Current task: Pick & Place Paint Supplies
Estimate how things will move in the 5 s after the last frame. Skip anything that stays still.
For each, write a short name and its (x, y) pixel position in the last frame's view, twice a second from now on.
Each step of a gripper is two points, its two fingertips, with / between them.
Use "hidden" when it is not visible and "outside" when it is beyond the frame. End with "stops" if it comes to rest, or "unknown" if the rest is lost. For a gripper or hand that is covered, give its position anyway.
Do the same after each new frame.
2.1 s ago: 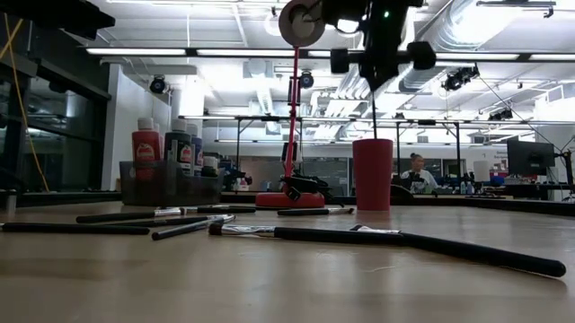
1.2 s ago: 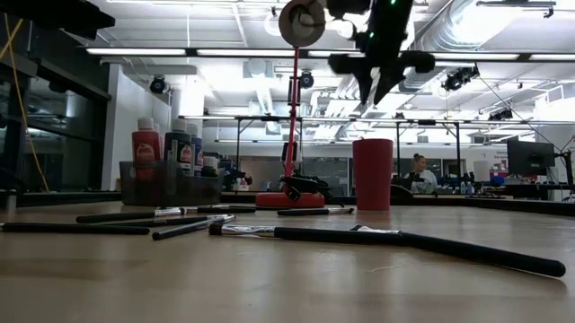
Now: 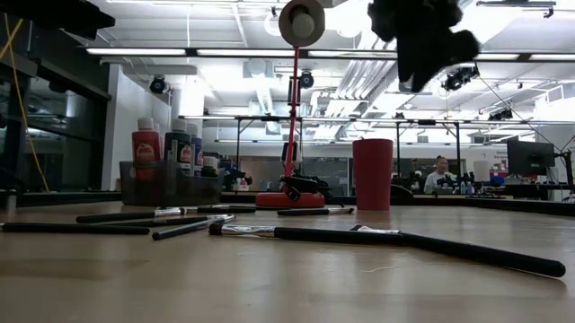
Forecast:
black paintbrush: (458, 249) (458, 249) (458, 249) (458, 249) (458, 249) (459, 248) (461, 247) (437, 201) (397, 125) (365, 68) (368, 83)
robot's right gripper: (404, 82)/(415, 90) (364, 106)/(382, 118) (347, 157)/(369, 171) (315, 176)/(349, 193) (333, 193)/(372, 204) (342, 237)/(379, 240) (367, 250)/(379, 250) (381, 241)/(382, 241) (352, 100)/(352, 100) (371, 31)/(371, 31) (396, 43)/(396, 43)

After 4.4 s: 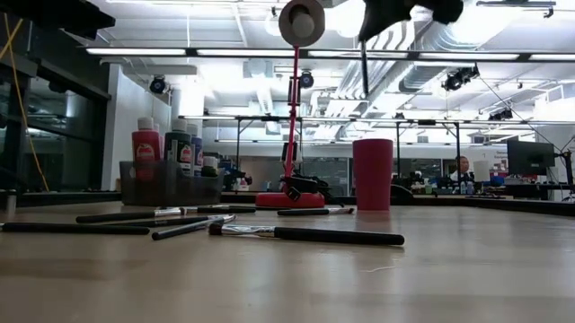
black paintbrush: (364, 65) (367, 80) (370, 96) (374, 111) hidden hidden hidden hidden hidden hidden hidden
robot's right gripper: (364, 39)/(365, 39) (399, 33)/(399, 33) (377, 60)/(377, 60) (369, 79)/(369, 79) (363, 102)/(365, 102) (361, 94)/(374, 101) (351, 96)/(364, 115) (320, 110)/(333, 127) (353, 157)/(350, 158) (364, 201)/(356, 197) (359, 209)/(350, 205)

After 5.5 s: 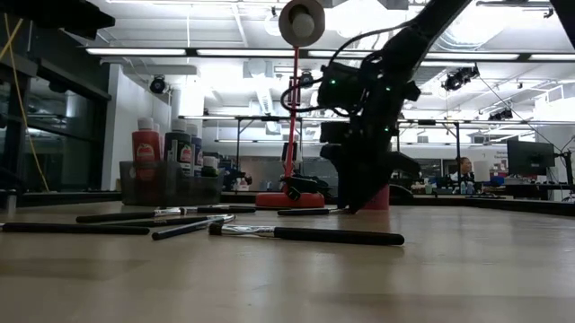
black paintbrush: (315, 212) (315, 202) (332, 158) (364, 93) (392, 109) hidden hidden hidden hidden hidden hidden
robot's right gripper: (352, 215)/(343, 211) (366, 224)/(366, 224) (374, 157)/(374, 157) (390, 83)/(390, 83) (415, 86)/(415, 86) (406, 107)/(406, 107) (407, 114)/(399, 110) (360, 115)/(363, 116) (349, 96)/(353, 105) (353, 65)/(356, 81) (226, 50)/(235, 82)

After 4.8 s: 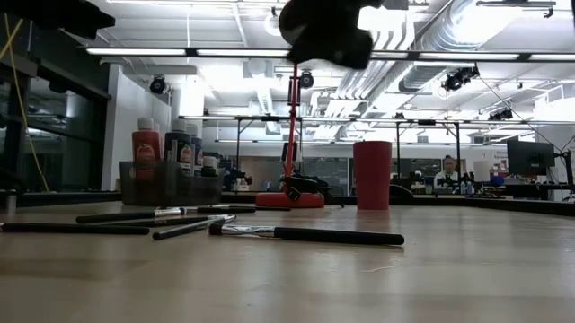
thick black paintbrush: (306, 234) (306, 234) (306, 234) (306, 234) (305, 230) (304, 227) (312, 191) (325, 101) (365, 107) (367, 114) (371, 122)
robot's right gripper: (286, 32)/(291, 60) (193, 121)/(205, 139) (224, 197)/(234, 198) (216, 220)/(226, 219) (220, 236)/(226, 234) (225, 239)/(225, 239) (229, 167)/(229, 167) (304, 73)/(304, 73) (345, 76)/(345, 76) (349, 80)/(349, 80) (359, 103)/(359, 103)

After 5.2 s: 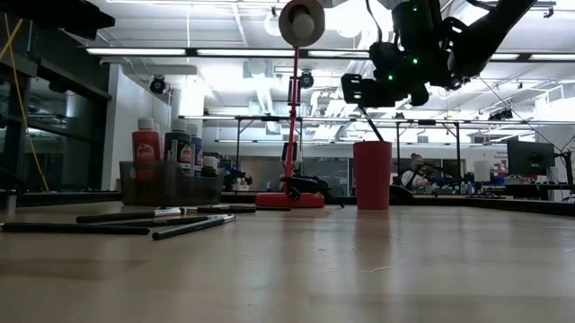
robot's left gripper: (116, 23)/(116, 23) (116, 23)/(116, 23) (116, 23)/(116, 23) (116, 23)/(116, 23) (116, 23)/(116, 23) (116, 23)/(116, 23) (116, 23)/(116, 23) (116, 23)/(116, 23) (140, 14)/(140, 14) (193, 67)/(193, 67) (192, 86)/(191, 86)
robot's right gripper: (360, 104)/(360, 104) (359, 113)/(359, 113) (350, 106)/(358, 107) (361, 80)/(366, 85) (398, 61)/(397, 67) (415, 41)/(410, 49) (413, 47)/(408, 55) stops

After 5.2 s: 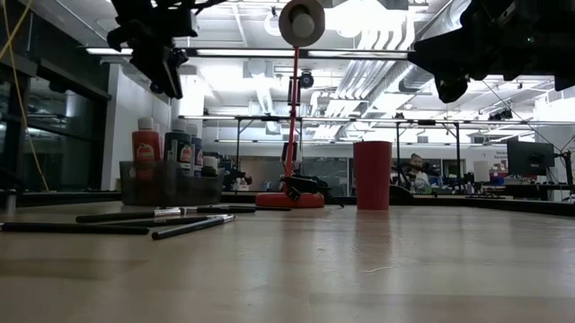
black paintbrush: (209, 210) (209, 210) (209, 210) (209, 210) (209, 210) (209, 210) (210, 210) (212, 210) (214, 211) (228, 182) (244, 145)
robot's left gripper: (179, 97)/(174, 95) (182, 118)/(173, 116) (179, 138)/(169, 137) (160, 172)/(148, 175) (155, 195)/(148, 196) (160, 213)/(154, 214) (158, 225)/(154, 227) (141, 238)/(140, 238) (146, 235)/(146, 235) (160, 207)/(160, 207) (178, 169)/(178, 169)

